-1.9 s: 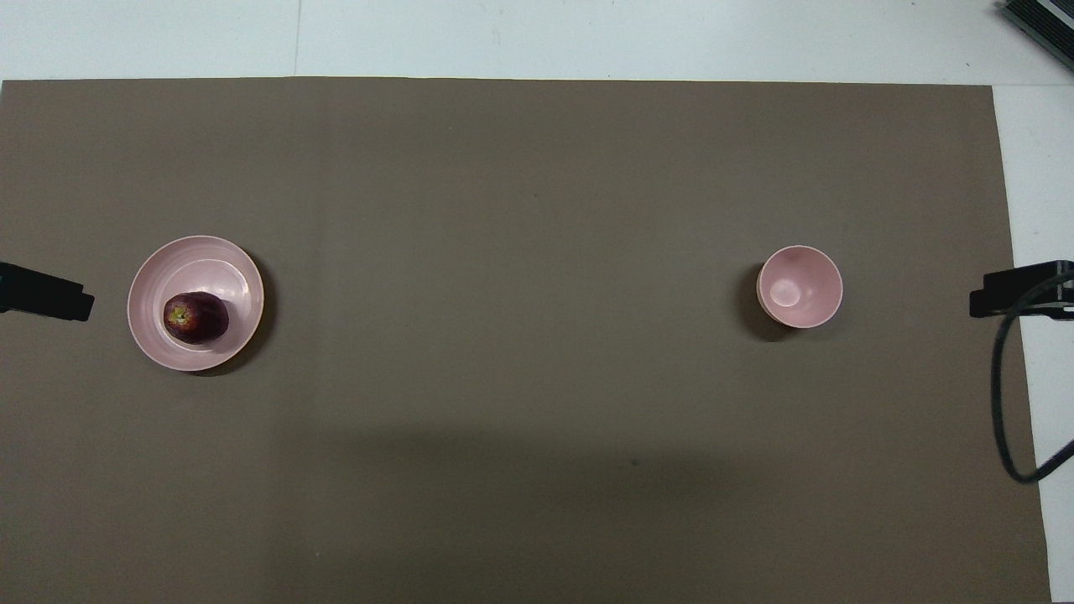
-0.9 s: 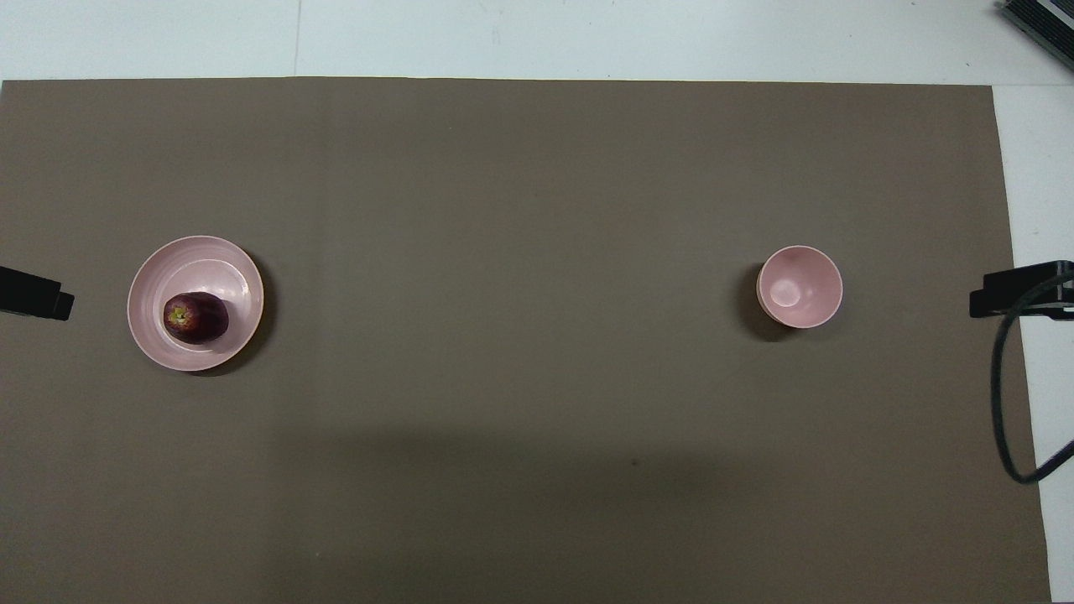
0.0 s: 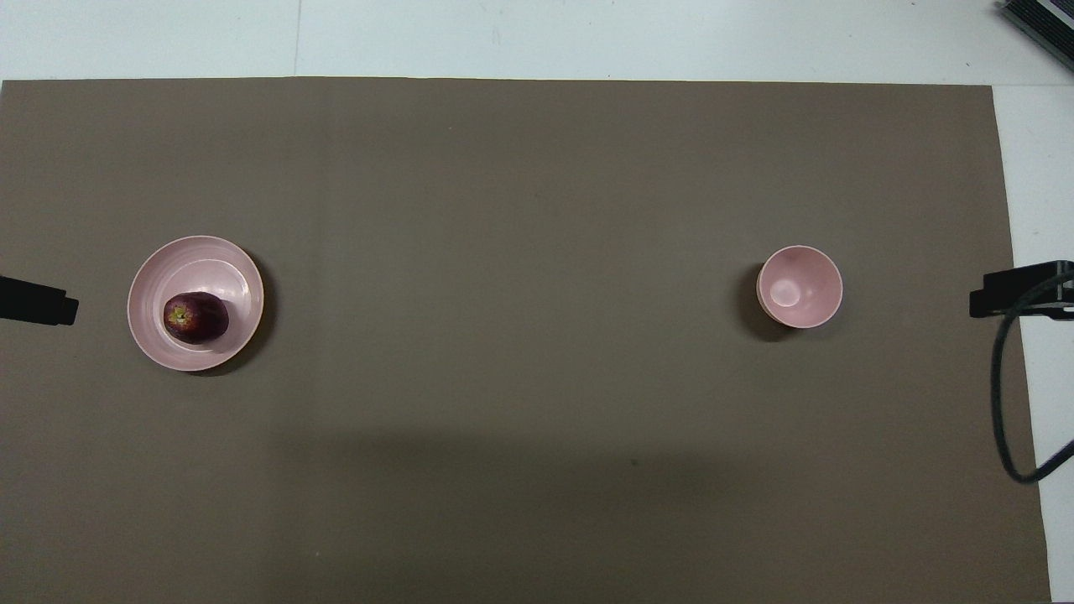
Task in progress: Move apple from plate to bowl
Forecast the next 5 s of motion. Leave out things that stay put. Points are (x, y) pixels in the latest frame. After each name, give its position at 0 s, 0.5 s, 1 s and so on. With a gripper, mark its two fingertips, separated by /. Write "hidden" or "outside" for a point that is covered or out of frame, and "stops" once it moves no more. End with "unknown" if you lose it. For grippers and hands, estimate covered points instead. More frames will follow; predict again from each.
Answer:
dark red apple: (195, 317) (195, 317) (195, 317) (195, 317) (195, 317) (198, 318) (201, 320) (203, 319) (201, 315) (190, 302) (262, 296)
robot's left gripper: (67, 312)/outside (68, 309)/outside (106, 310)/(12, 298) (178, 306)/(100, 295) (198, 316)/(128, 306) (231, 312)/(170, 304) (236, 319)/(180, 312) (231, 317)/(185, 312) (230, 315)/(185, 310) (215, 299)/(166, 291) (295, 293)/(247, 286)

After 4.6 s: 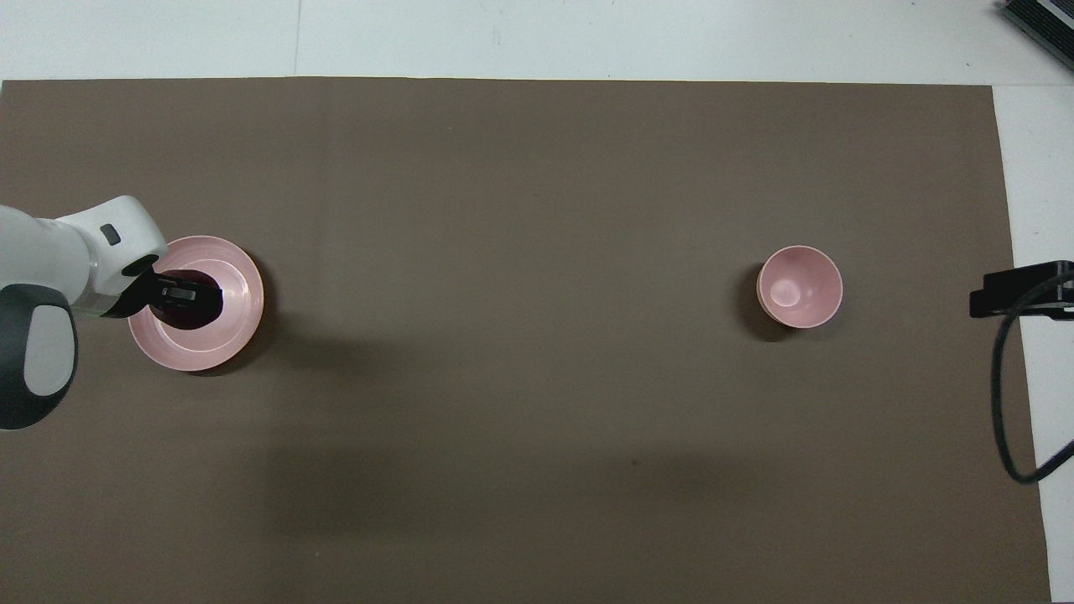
dark red apple: (186, 299) (275, 295) (376, 304) (430, 290) (451, 263) (490, 245) (495, 255) (493, 260) (495, 261) stops
robot's left gripper: (219, 298)/(169, 290) (317, 295)/(268, 290) (403, 297)/(361, 301) (455, 278)/(417, 288) (473, 248)/(440, 265) (509, 227)/(476, 248) (513, 236)/(480, 256) (513, 242)/(479, 262) stops
robot's right gripper: outside/(979, 305) outside/(979, 305) (1060, 319)/(957, 310) (895, 318)/(820, 300) (708, 337)/(658, 279) (624, 291)/(616, 204) (549, 273)/(548, 183) (524, 288)/(518, 201) (509, 302)/(501, 215) (507, 304)/(499, 220) (505, 299)/(498, 230)

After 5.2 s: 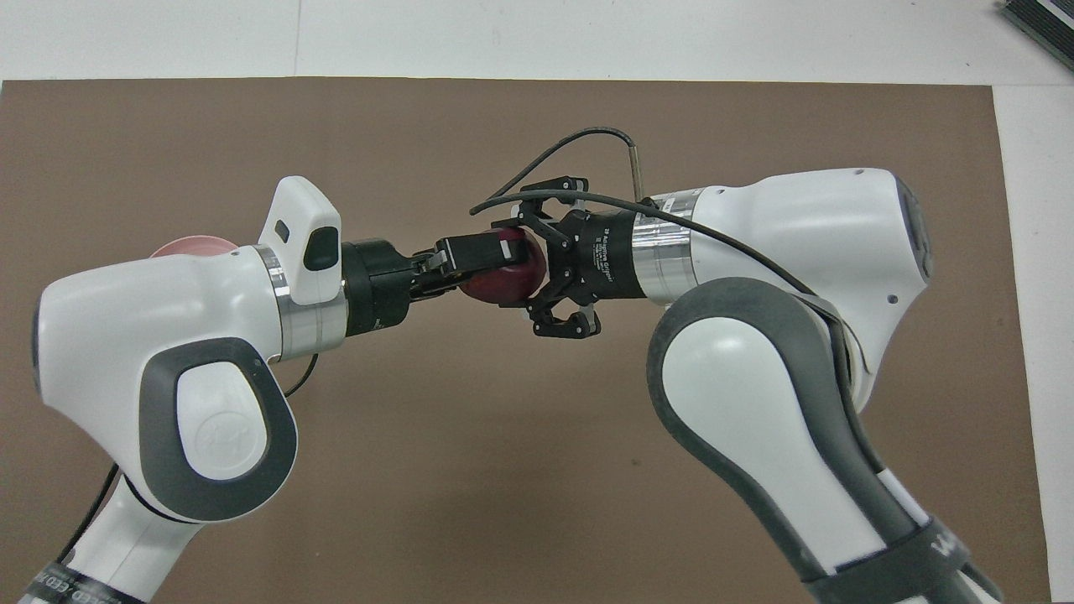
dark red apple: (502, 267) (522, 265) (676, 258) (751, 287) (806, 296) (839, 278) (812, 271) (805, 280) (802, 286) stops
robot's left gripper: (521, 248)/(487, 266) (525, 238)/(479, 264) (503, 230)/(457, 255) (477, 286)/(417, 289) (378, 315)/(308, 305) (323, 303)/(249, 292) (271, 293)/(196, 293) (249, 276)/(169, 276) (211, 280)/(120, 278) (181, 296)/(84, 294) (173, 293)/(74, 291)
robot's right gripper: (506, 299)/(499, 230) (583, 275)/(576, 205) (683, 289)/(664, 224) (781, 312)/(750, 263) (863, 300)/(816, 274) (864, 266)/(814, 253) (824, 262)/(777, 252) (823, 272)/(777, 262) (824, 276)/(776, 265) (833, 271)/(775, 259) (873, 256)/(807, 244)

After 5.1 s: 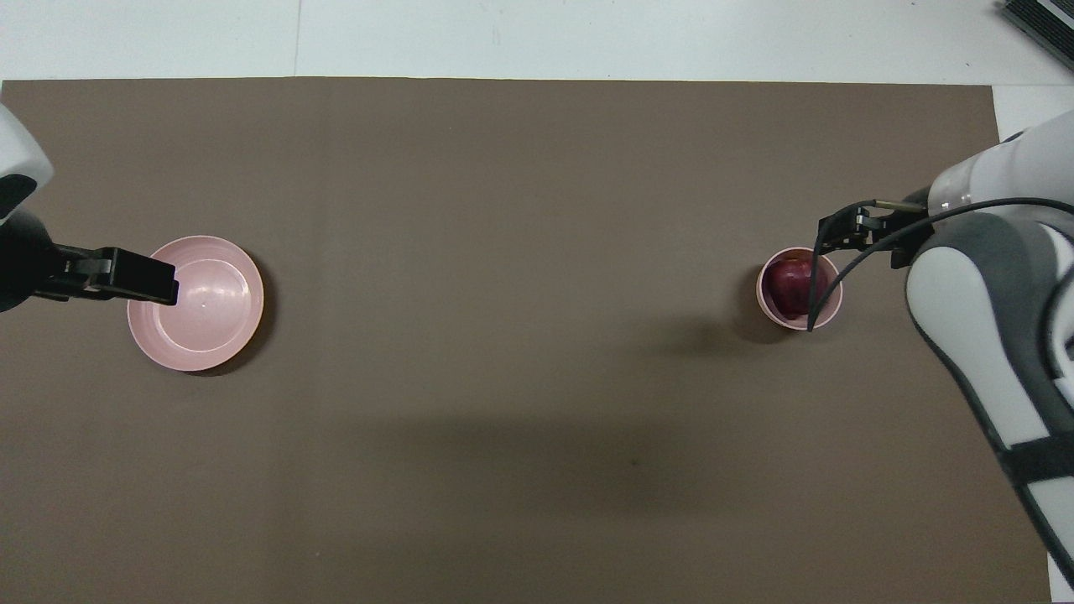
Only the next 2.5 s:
robot's left gripper: (171, 293)/(71, 291) (157, 291)/(56, 290) (126, 290)/(24, 287) stops
robot's right gripper: (886, 258)/(817, 245) (1037, 300)/(942, 287) outside/(984, 331) outside/(982, 329) outside/(981, 339) outside/(978, 340)

